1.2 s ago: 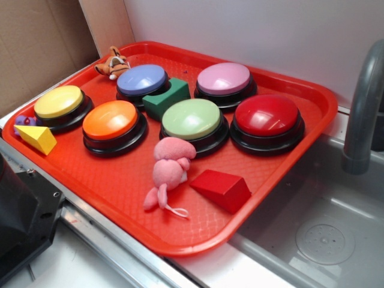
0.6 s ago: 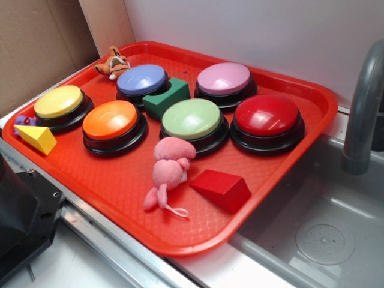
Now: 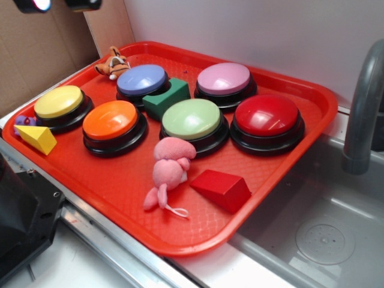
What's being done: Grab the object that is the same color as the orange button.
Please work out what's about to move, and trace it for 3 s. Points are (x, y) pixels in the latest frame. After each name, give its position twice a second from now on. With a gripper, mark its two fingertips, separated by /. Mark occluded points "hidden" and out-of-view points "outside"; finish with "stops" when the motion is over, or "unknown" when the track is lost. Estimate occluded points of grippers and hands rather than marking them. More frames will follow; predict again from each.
orange plush tiger: (113, 65) (113, 65) (113, 67) (112, 68) (112, 55) (113, 37) (113, 20)
robot's right gripper: (48, 12)/(89, 9) (75, 30)/(117, 24) (91, 45)/(130, 40) (97, 63)/(134, 58) (102, 74)/(133, 68) (111, 65)/(134, 61) (120, 23)/(145, 20)

